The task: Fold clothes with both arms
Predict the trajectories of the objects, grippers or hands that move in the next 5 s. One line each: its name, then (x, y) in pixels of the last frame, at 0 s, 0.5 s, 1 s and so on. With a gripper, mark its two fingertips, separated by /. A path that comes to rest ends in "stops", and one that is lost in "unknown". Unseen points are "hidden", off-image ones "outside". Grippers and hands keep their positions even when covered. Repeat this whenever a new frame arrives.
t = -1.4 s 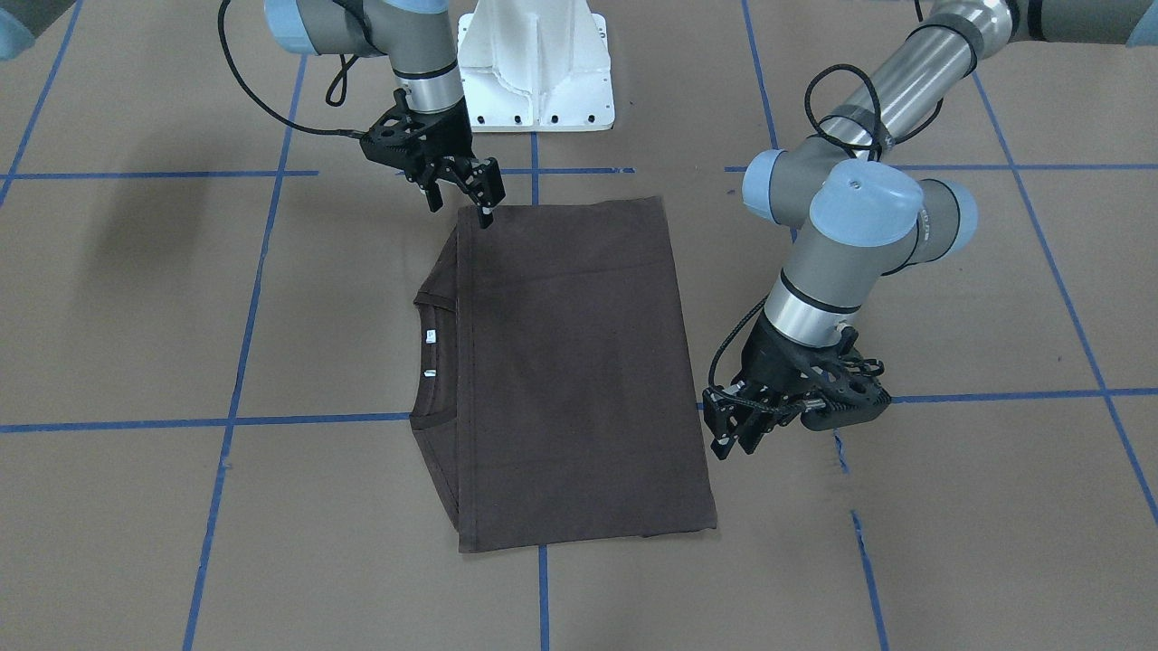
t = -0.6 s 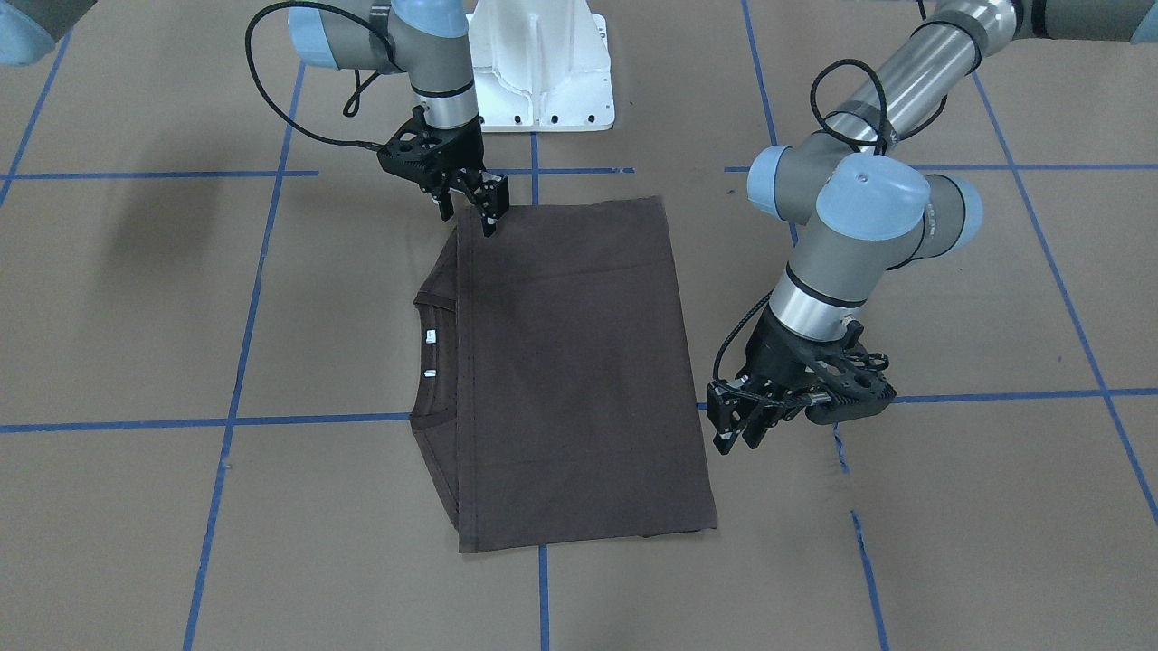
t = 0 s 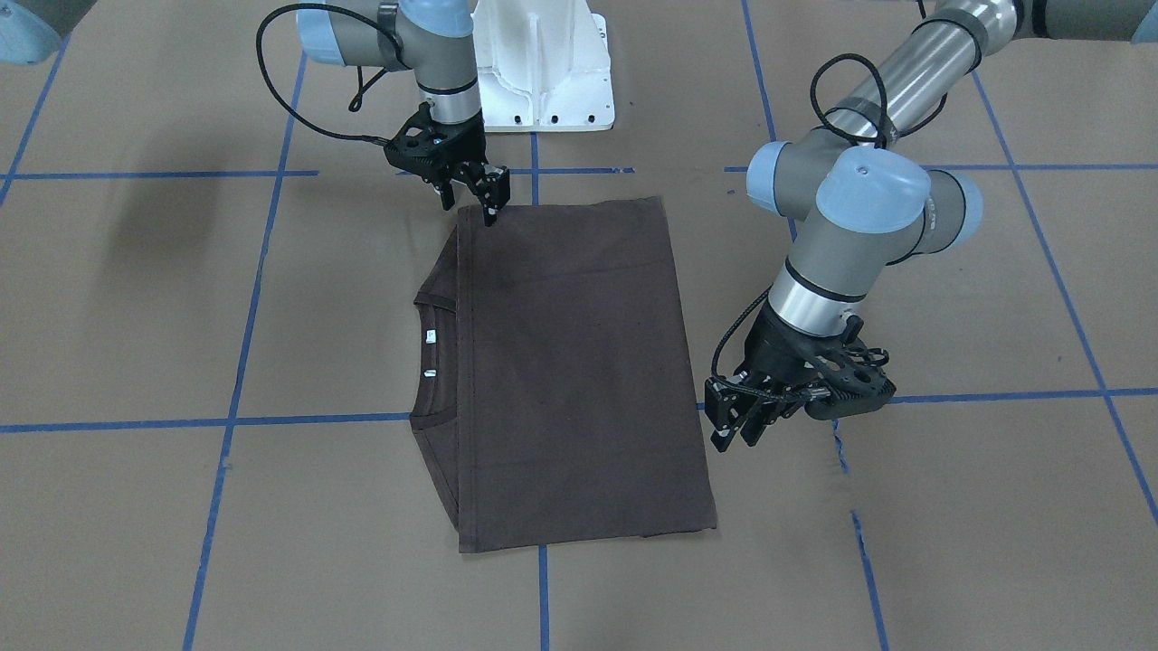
dark brown T-shirt: (561, 374) (561, 374) (561, 374) (561, 374) (561, 373) (561, 372) (556, 363) (550, 355) stops
robot's left gripper: (747, 442)/(719, 447) (753, 434)/(726, 439) (754, 432)/(728, 437) (754, 432)/(728, 436) (754, 431)/(728, 436) (754, 408)/(727, 412) (701, 298)/(673, 301) (641, 211)/(614, 217) (639, 188)/(613, 197) (648, 185)/(621, 196) (645, 187)/(625, 195)
robot's right gripper: (489, 224)/(451, 209) (484, 228)/(453, 216) (480, 235)/(450, 223) (481, 236)/(455, 225) (470, 233)/(468, 232) (469, 226)/(467, 225) (465, 203)/(463, 203) (461, 197)/(459, 196) stops

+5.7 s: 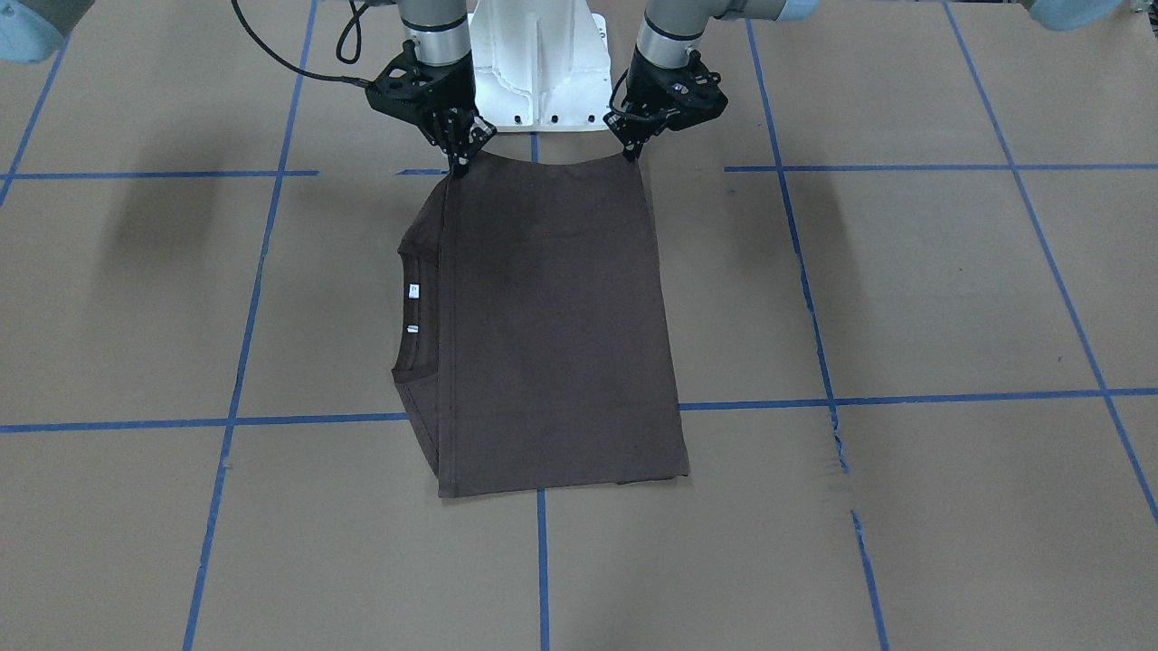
dark brown T-shirt: (543, 327) (538, 335) (533, 342) (531, 353) (534, 369) (536, 384) stops
robot's left gripper: (629, 164)/(628, 164) (621, 141)/(620, 141) (645, 230)/(644, 230) (646, 332)/(644, 332) (695, 446)/(684, 449) (748, 432)/(702, 442) (896, 407)/(847, 406) outside/(1144, 337) outside outside outside
robot's right gripper: (461, 174)/(459, 174) (449, 150)/(447, 149) (453, 246)/(451, 245) (463, 340)/(461, 338) (468, 470)/(459, 464) (437, 510)/(383, 477) (155, 507)/(88, 480) outside outside outside outside

